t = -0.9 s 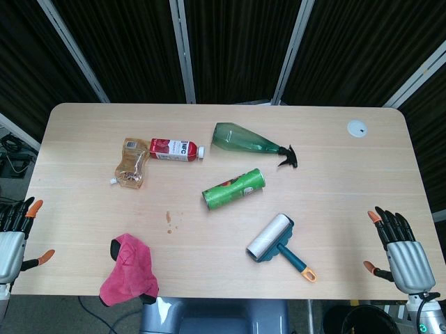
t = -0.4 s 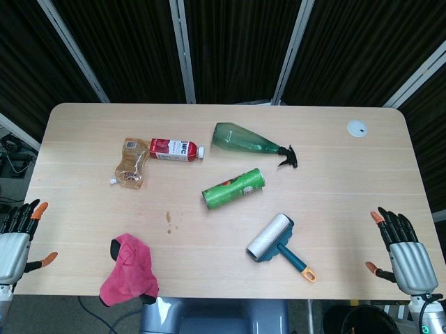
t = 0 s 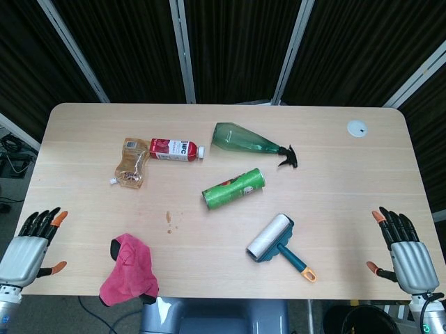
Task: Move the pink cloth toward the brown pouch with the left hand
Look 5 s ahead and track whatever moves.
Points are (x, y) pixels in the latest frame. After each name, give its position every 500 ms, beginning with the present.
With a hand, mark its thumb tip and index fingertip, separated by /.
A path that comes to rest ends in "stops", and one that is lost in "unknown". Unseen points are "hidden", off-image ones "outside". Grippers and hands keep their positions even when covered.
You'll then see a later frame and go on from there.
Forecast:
pink cloth: (130, 271) (130, 271) (130, 271) (131, 271) (140, 256) (165, 244) (175, 234) (155, 213) (151, 208) (174, 222) (185, 228)
left robot hand: (66, 262)/(67, 212) (95, 276)/(111, 241) (113, 278)/(128, 248) (123, 275)/(136, 251) (133, 254)/(142, 233) (160, 242)/(168, 223) (168, 230)/(174, 213) (142, 212)/(146, 195) (142, 213)/(146, 195) (173, 232)/(178, 215) (181, 239)/(187, 224)

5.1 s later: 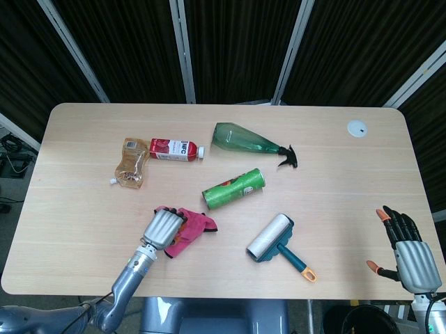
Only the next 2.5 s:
pink cloth: (185, 228) (146, 211) (116, 197) (113, 203) (120, 208) (121, 208)
left robot hand: (179, 239)/(185, 223) (130, 214)/(133, 199) (103, 197)/(102, 185) (101, 202)/(98, 191) (100, 209)/(95, 171) (69, 225)/(58, 177)

